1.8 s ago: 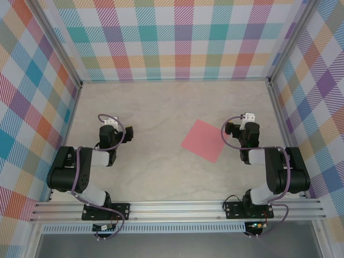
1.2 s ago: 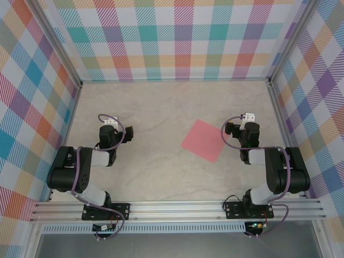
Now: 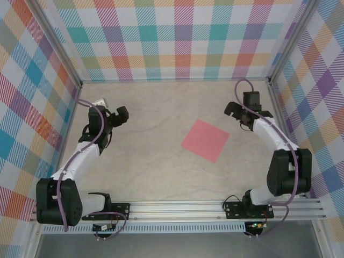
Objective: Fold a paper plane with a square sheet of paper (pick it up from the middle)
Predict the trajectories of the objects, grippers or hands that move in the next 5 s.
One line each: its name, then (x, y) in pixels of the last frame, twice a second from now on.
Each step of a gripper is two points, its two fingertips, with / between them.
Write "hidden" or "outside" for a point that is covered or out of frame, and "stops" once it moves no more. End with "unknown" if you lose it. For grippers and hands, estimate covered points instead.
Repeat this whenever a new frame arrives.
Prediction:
pink square paper sheet: (205, 141) (205, 141) (203, 152) (202, 157) (202, 157) (202, 157) (202, 157) (203, 156) (202, 156) stops
robot's left gripper: (105, 116)/(123, 110) (112, 124)/(128, 116) (116, 128)/(131, 119) (123, 133)/(137, 123) (127, 137)/(141, 128) stops
robot's right gripper: (229, 110)/(246, 118) (196, 125)/(212, 132) (183, 132)/(200, 135) (180, 151)/(198, 151) (190, 152)/(207, 147) (192, 157)/(209, 152) (193, 157)/(209, 152) (194, 156)/(209, 152) (193, 157)/(210, 153) (194, 162)/(210, 158) (196, 159)/(204, 158)

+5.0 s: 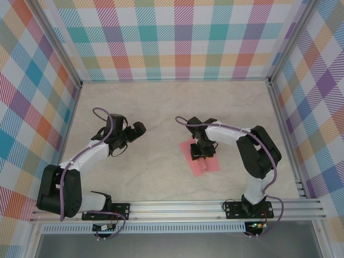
pink square paper sheet: (200, 156) (182, 151) (179, 151) (184, 152) stops
robot's left gripper: (129, 139)/(143, 129) (134, 140)/(146, 131) (145, 141)/(156, 134) (152, 145)/(163, 139) (158, 145)/(169, 139) (166, 144)/(173, 140) (170, 143)/(175, 140) (174, 143)/(178, 141) (176, 143)/(178, 142) stops
robot's right gripper: (196, 159)/(204, 158) (178, 150)/(181, 150) (180, 153)/(187, 154) (185, 152)/(195, 153) (188, 155)/(196, 154) stops

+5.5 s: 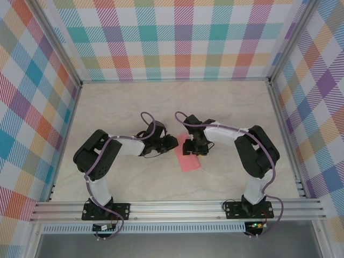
robot's right gripper: (186, 155)/(197, 155) (186, 155)/(196, 155) (184, 147)/(194, 147) (182, 149)/(192, 149) stops

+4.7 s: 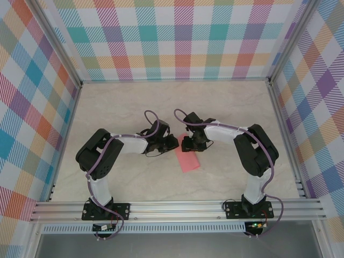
robot's right gripper: (185, 151)/(193, 151) (185, 147)/(194, 147) (182, 145)/(186, 145) (183, 147)/(186, 147) (185, 149)/(188, 149) (193, 150)/(196, 151) (184, 144)/(186, 145) (190, 145)/(191, 146) (184, 138)/(185, 139) (188, 138)/(189, 138) (185, 133)/(186, 133)

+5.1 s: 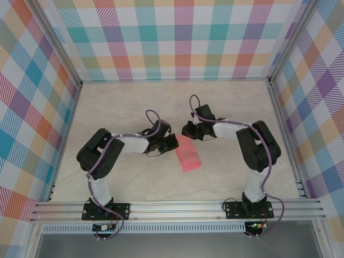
pink square paper sheet: (187, 152) (187, 152) (187, 152) (187, 152) (187, 152) (187, 152) (187, 152) (185, 153) (180, 152) stops
robot's left gripper: (177, 146)/(177, 146) (177, 146)/(177, 146) (177, 146)/(177, 146) (177, 146)/(177, 146) (177, 146)/(177, 146) (177, 146)/(177, 146) (177, 146)/(177, 146) (177, 146)/(178, 145) (182, 142)/(184, 141) (186, 140)/(187, 140) (186, 142)/(187, 142)
robot's right gripper: (183, 133)/(184, 134) (189, 132)/(191, 133) (188, 144)/(190, 145) (189, 152)/(191, 152) (191, 156)/(193, 157) (192, 159)/(194, 159) (197, 164)/(199, 164) (194, 165)/(196, 166) (187, 164)/(189, 164) (185, 155)/(187, 155) (186, 156)/(187, 156)

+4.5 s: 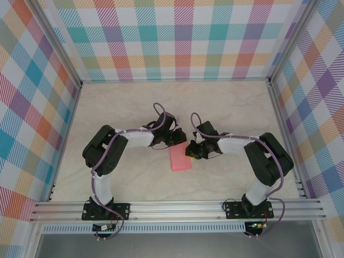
pink square paper sheet: (180, 152) (180, 152) (180, 152) (180, 152) (180, 152) (178, 152) (174, 152) stops
robot's left gripper: (186, 140)/(187, 140) (186, 142)/(187, 142) (186, 143)/(186, 143) (186, 143)/(186, 143) (187, 140)/(189, 139) (176, 140)/(179, 139) (168, 150)/(171, 149) (171, 156)/(172, 156) (175, 161)/(176, 160) stops
robot's right gripper: (185, 155)/(187, 155) (186, 156)/(187, 156) (186, 158)/(187, 158) (189, 167)/(190, 167) (189, 157)/(190, 157) (186, 162)/(188, 163) (176, 162)/(177, 163) (173, 147)/(174, 147) (179, 148)/(180, 148) (177, 152)/(178, 152) (181, 146)/(181, 147)

